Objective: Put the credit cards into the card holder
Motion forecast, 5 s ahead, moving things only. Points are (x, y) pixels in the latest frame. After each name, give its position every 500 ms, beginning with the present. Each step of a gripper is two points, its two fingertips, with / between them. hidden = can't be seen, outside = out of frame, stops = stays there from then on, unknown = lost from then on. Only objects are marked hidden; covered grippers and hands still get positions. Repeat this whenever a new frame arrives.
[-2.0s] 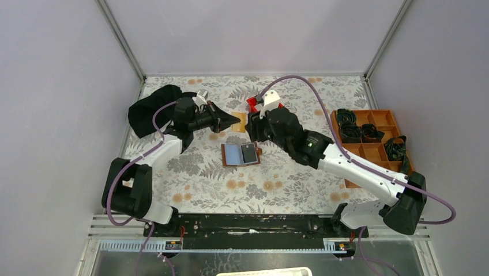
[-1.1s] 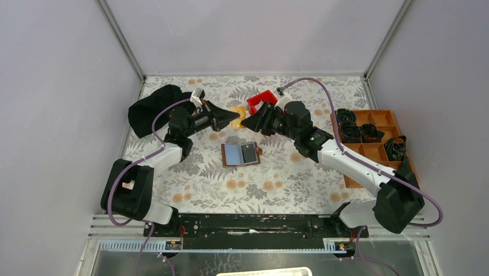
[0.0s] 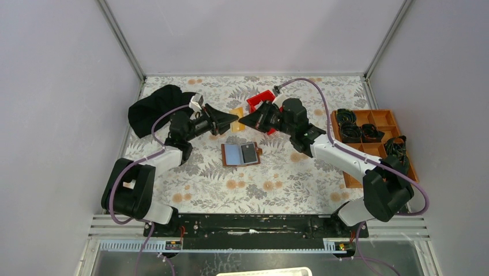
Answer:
gold credit card: (238, 120) (247, 131) (250, 143) (252, 150) (255, 151) (256, 151) stops
robot's left gripper: (237, 118)/(237, 114) (228, 132)/(230, 127) (225, 141)/(225, 141) (229, 150)/(229, 150) (230, 156)/(230, 156) (229, 159)/(229, 159) stops
robot's right gripper: (240, 120)/(240, 120) (251, 130)/(251, 130) (250, 141)/(250, 141) (252, 149)/(252, 149) (256, 152)/(256, 152) (258, 149)/(258, 149) stops

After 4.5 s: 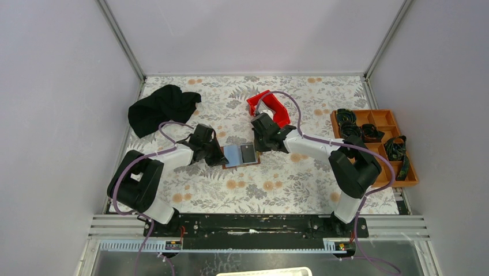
gold credit card: (257, 148) (257, 148) (257, 147) (258, 147) (256, 148) (250, 142) (243, 145) (239, 150) stops
robot's right gripper: (258, 147)/(258, 147) (258, 147)/(258, 147) (258, 146)/(258, 146) (259, 148)/(259, 148) (256, 149)/(256, 149) (251, 142)/(251, 142) (245, 146)/(245, 146) (240, 148)/(240, 148) (240, 152)/(240, 152) stops

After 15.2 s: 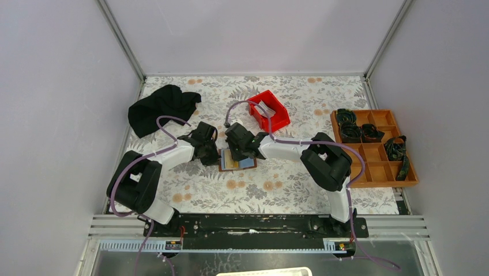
robot's left gripper: (220, 162)/(220, 162) (219, 162)/(220, 162) (211, 161)/(219, 158) (208, 161)/(216, 157) stops
robot's right gripper: (233, 157)/(234, 156) (233, 144)/(240, 142) (256, 107)/(268, 104) (261, 98)/(272, 96) (257, 102)/(266, 101) (258, 102)/(263, 102) (259, 101)/(263, 101) (258, 106)/(263, 106) stops

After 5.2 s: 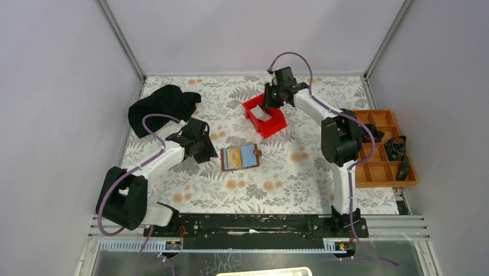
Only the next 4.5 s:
black credit card: (266, 111) (266, 111) (268, 110) (272, 111) (269, 139) (261, 161) (254, 166) (248, 169) stops
robot's left gripper: (210, 158)/(216, 155) (210, 158)/(216, 155) (209, 157)/(217, 153) (212, 149)/(221, 144) (224, 143)/(233, 139) (234, 140)/(241, 140) (242, 154)/(247, 155) (244, 162)/(248, 163) (246, 166)/(247, 167) (247, 168)/(247, 168)
robot's right gripper: (262, 107)/(264, 107) (267, 107)/(267, 107) (271, 105)/(271, 105) (274, 98)/(274, 98) (276, 124)/(276, 124) (268, 154)/(268, 154) (261, 158)/(261, 158) (256, 159)/(256, 159) stops

